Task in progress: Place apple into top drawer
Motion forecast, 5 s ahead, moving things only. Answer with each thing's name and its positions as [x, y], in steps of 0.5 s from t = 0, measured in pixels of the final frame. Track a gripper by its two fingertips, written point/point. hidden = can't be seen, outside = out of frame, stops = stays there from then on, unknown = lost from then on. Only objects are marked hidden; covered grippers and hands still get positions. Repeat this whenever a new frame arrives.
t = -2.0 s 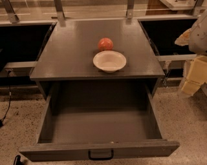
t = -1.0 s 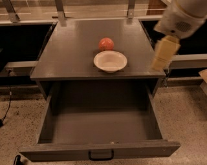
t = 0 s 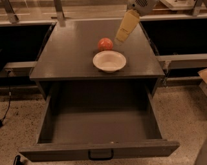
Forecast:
red apple: [105, 45] [105, 45] [105, 45] [105, 45] [105, 45] [105, 45] [105, 45] [105, 45] [103, 45] [96, 44] [79, 39]
robot gripper with yellow fingers: [118, 43]/[129, 12] [115, 42]/[128, 14] [106, 40]/[127, 18] [99, 39]/[131, 25] [96, 39]/[131, 31] [93, 41]/[127, 34] [92, 44]/[125, 37] [93, 45]/[123, 40] [93, 47]/[116, 43] [87, 46]/[103, 42] [70, 42]/[83, 36]

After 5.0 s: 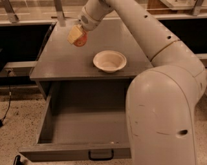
red apple: [79, 39] [77, 42] [69, 52] [68, 60] [67, 69] [66, 69] [67, 70] [67, 72] [68, 73] [65, 84] [63, 99]
robot gripper with yellow fingers: [70, 42]/[83, 36] [69, 47]/[79, 38] [64, 60]/[68, 46] [65, 69]/[66, 54] [66, 79]/[63, 62] [66, 79]/[62, 62] [67, 81]/[62, 63] [67, 82]/[61, 65] [68, 84]/[61, 66] [65, 97]/[57, 77] [65, 111]/[55, 91]

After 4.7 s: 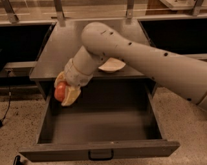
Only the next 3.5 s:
red apple: [64, 92] [63, 102] [66, 109] [71, 114] [75, 117] [76, 118] [77, 120] [77, 121]
robot gripper with yellow fingers: [65, 104]/[56, 84] [64, 114]/[55, 94] [67, 121]/[60, 101] [72, 125]/[66, 106] [74, 128]/[71, 110] [74, 129]/[72, 111] [75, 131]/[72, 112] [75, 131]/[73, 113]

